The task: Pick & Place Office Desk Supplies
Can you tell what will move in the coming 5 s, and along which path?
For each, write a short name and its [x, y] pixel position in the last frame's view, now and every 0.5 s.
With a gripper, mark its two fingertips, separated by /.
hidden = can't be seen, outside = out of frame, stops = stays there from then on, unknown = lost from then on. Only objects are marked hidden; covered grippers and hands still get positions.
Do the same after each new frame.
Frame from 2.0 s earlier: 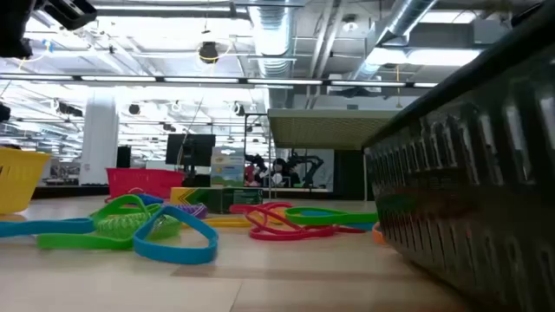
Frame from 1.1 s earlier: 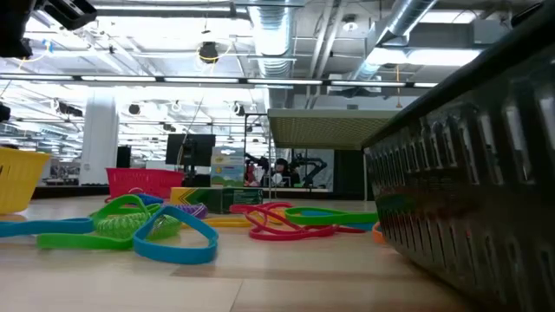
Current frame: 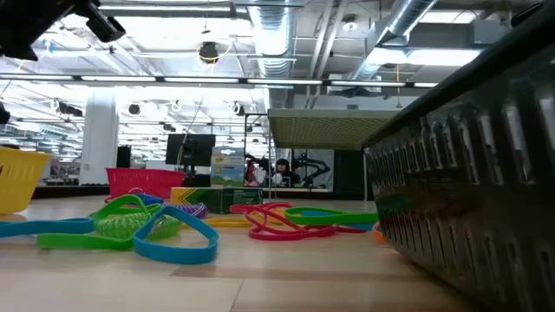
robot's left gripper: outside outside outside outside outside outside outside outside outside outside [169, 60]/[167, 47]
robot's right gripper: [464, 71]/[463, 72] [464, 71]/[463, 72] [464, 71]/[463, 72] [454, 48]/[453, 50] outside outside outside outside outside outside outside

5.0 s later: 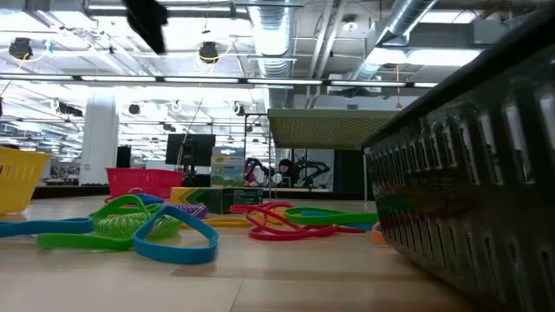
blue and green small box: [227, 168] [227, 168] [227, 168] [227, 168] [227, 168] [227, 168] [227, 168] [227, 168] [231, 151] [193, 123] [152, 140]
robot's left gripper: [169, 60]/[167, 47] [219, 73]/[222, 69] [232, 106]/[230, 106] [234, 133]/[232, 133] [233, 144]/[231, 144] [239, 150]/[237, 150] [240, 152]/[240, 153] [239, 155]/[239, 155] [239, 129]/[239, 129] [202, 105]/[202, 105] [165, 121]/[165, 121]

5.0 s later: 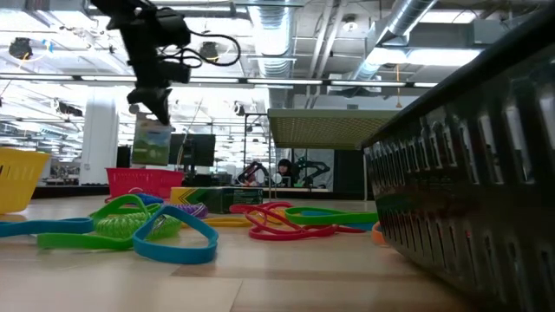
blue and green small box: [152, 140] [157, 148] [156, 159] [159, 166] stops
robot's left gripper: [165, 121]/[165, 121] [170, 130]/[170, 130] [170, 144]/[170, 144] [173, 148]/[173, 148] [173, 146]/[172, 149] [176, 128]/[175, 134] [187, 87]/[189, 90] [184, 70]/[182, 57] [194, 131]/[202, 117] [187, 163]/[198, 151] [175, 181]/[193, 166]

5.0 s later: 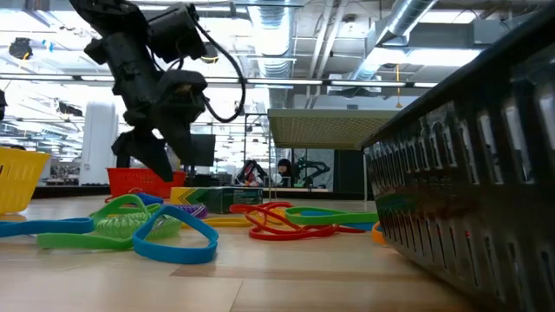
yellow and green crayon box: [216, 200] [222, 199] [233, 200] [235, 201] [236, 201] [238, 201] [242, 197] [208, 200] stops
robot's left gripper: [175, 181]/[193, 166] [189, 194]/[208, 177] [189, 174]/[209, 154] [181, 181]/[194, 168] [190, 197]/[204, 187] [200, 191]/[202, 189] [205, 179]/[205, 179] [190, 124]/[190, 124] [174, 154]/[186, 140] [177, 182]/[186, 174] [168, 197]/[179, 188]

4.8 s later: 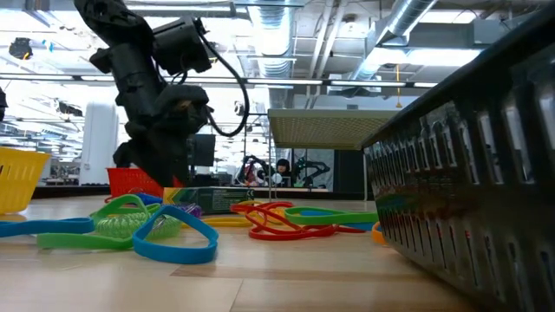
yellow and green crayon box: [208, 200] [208, 201] [203, 172] [197, 142] [184, 133] [147, 188] [147, 188] [148, 188] [151, 189] [154, 190] [171, 180]
robot's left gripper: [174, 191]/[187, 182] [175, 193]/[176, 192] [192, 140]/[192, 140] [193, 103]/[193, 103] [170, 92]/[170, 92] [148, 106]/[149, 105] [96, 152]/[124, 129] [104, 197]/[134, 168] [121, 194]/[147, 162] [133, 197]/[159, 164] [156, 175]/[161, 166]

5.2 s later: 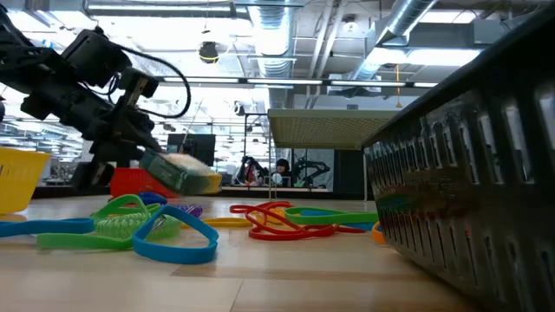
yellow and green crayon box: [180, 173] [209, 107] [208, 68] [204, 68] [170, 93] [149, 126] [150, 139] [151, 143] [148, 153] [147, 164] [146, 172]
robot's left gripper: [164, 160]/[166, 156] [193, 101]/[193, 97] [191, 65]/[191, 61] [191, 66]/[192, 64] [147, 90]/[148, 89] [138, 121]/[140, 121] [139, 128]/[141, 129] [141, 137]/[144, 137] [138, 146]/[143, 146] [140, 147]/[153, 144] [162, 116]/[173, 108]

